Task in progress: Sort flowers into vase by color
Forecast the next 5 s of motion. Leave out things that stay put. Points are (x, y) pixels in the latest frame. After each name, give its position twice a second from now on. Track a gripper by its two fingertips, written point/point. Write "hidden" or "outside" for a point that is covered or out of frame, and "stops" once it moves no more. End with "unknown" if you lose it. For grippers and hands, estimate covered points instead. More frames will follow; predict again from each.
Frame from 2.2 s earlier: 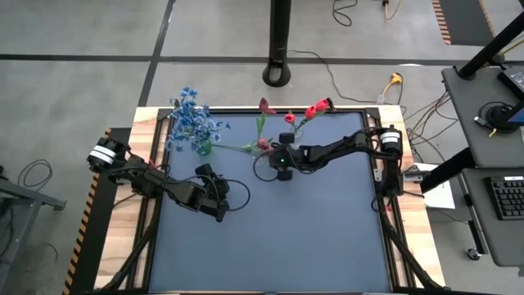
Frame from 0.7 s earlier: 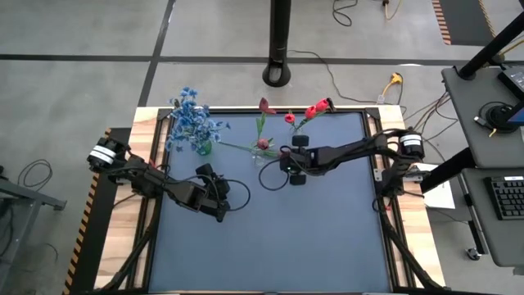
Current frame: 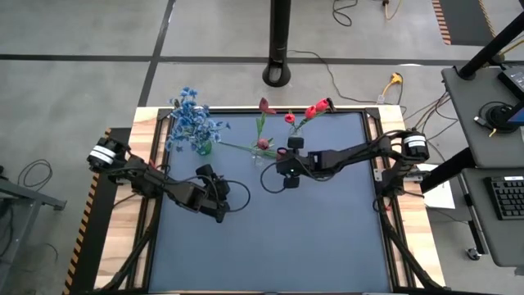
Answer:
dark pink tulip with green stem: (257, 151) (257, 151) (257, 151) (257, 151) (257, 151) (258, 151) (258, 151) (259, 151) (259, 151) (264, 153) (276, 161)
robot's right gripper: (281, 161)/(282, 156) (274, 161)/(275, 151) (273, 158)/(275, 148) (274, 158)/(276, 146) (275, 159)/(277, 147) (277, 158)/(279, 148) (277, 158)/(279, 149) (278, 160)/(280, 151) (279, 160)/(281, 152) (279, 160)/(281, 154) (290, 166)/(291, 160)

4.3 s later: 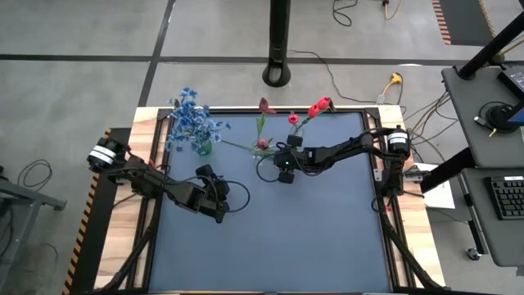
dark pink tulip with green stem: (260, 151) (272, 159) (284, 167) (294, 176) (295, 178) (294, 177) (295, 178) (293, 181) (297, 194) (301, 208) (302, 217)
robot's left gripper: (223, 177)/(227, 185) (223, 177)/(227, 185) (223, 177)/(227, 185) (228, 181)/(231, 190) (235, 193)/(237, 203) (240, 194)/(241, 204) (245, 206)/(247, 216) (250, 215)/(253, 225) (264, 224)/(267, 235) (266, 215)/(269, 225) (275, 213)/(279, 222)
robot's right gripper: (279, 160)/(280, 153) (285, 163)/(286, 156) (301, 173)/(302, 166) (311, 192)/(312, 185) (313, 197)/(316, 186) (292, 183)/(296, 173) (292, 180)/(297, 171) (290, 186)/(294, 178) (292, 193)/(294, 190) (300, 214)/(300, 212) (297, 221)/(297, 219)

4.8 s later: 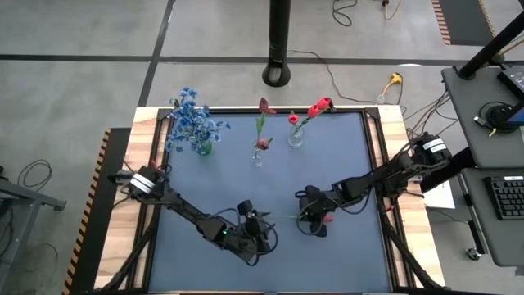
dark pink tulip with green stem: (304, 217) (301, 218) (297, 218) (295, 219) (298, 217) (278, 212) (254, 205) (256, 199) (258, 195) (261, 194) (264, 193)
robot's left gripper: (270, 213)/(274, 223) (274, 211)/(278, 221) (276, 217)/(278, 223) (276, 219)/(276, 219) (275, 215)/(275, 215) (274, 208)/(274, 208) (250, 197)/(250, 197) (253, 187)/(253, 187) (255, 184)/(255, 184) stops
robot's right gripper: (300, 220)/(300, 218) (293, 221)/(293, 219) (289, 221)/(288, 219) (287, 222)/(286, 218) (289, 217)/(286, 206) (316, 182)/(316, 174) (307, 185)/(307, 177) (275, 191)/(276, 177) (254, 198)/(255, 183) (239, 198)/(239, 188) (241, 193)/(241, 192)

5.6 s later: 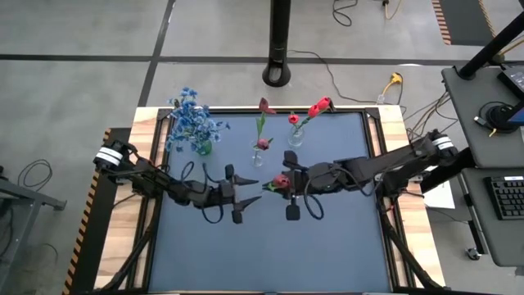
dark pink tulip with green stem: (274, 185) (284, 168) (283, 146) (276, 126) (265, 117) (248, 115) (244, 120) (245, 128) (245, 131) stops
robot's left gripper: (259, 182)/(261, 195) (256, 189)/(258, 202) (249, 192)/(251, 204) stops
robot's right gripper: (262, 187)/(262, 186) (277, 177)/(277, 177) (274, 148)/(274, 148) (265, 133)/(265, 133) (254, 120)/(254, 120) (239, 121)/(239, 121) (239, 124)/(239, 124) (240, 129)/(240, 129) (240, 129)/(240, 129) (241, 129)/(241, 128) (241, 133)/(243, 125)

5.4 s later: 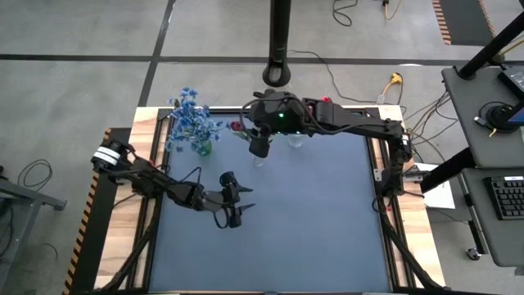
robot's left gripper: (252, 191)/(254, 203) (245, 214)/(244, 229) (224, 231)/(222, 247) (205, 250)/(204, 251) (207, 239)/(207, 239) (206, 234)/(206, 234) (209, 225)/(209, 225) (207, 225)/(207, 225) (197, 222)/(197, 222) stops
robot's right gripper: (242, 130)/(245, 119) (255, 159)/(255, 147) (286, 208)/(284, 198) (303, 207)/(302, 201) (312, 201)/(311, 196) (322, 195)/(322, 191) (327, 187)/(327, 183) (345, 169)/(345, 165) (345, 168)/(345, 164) (333, 177)/(333, 174) (333, 169)/(333, 165)

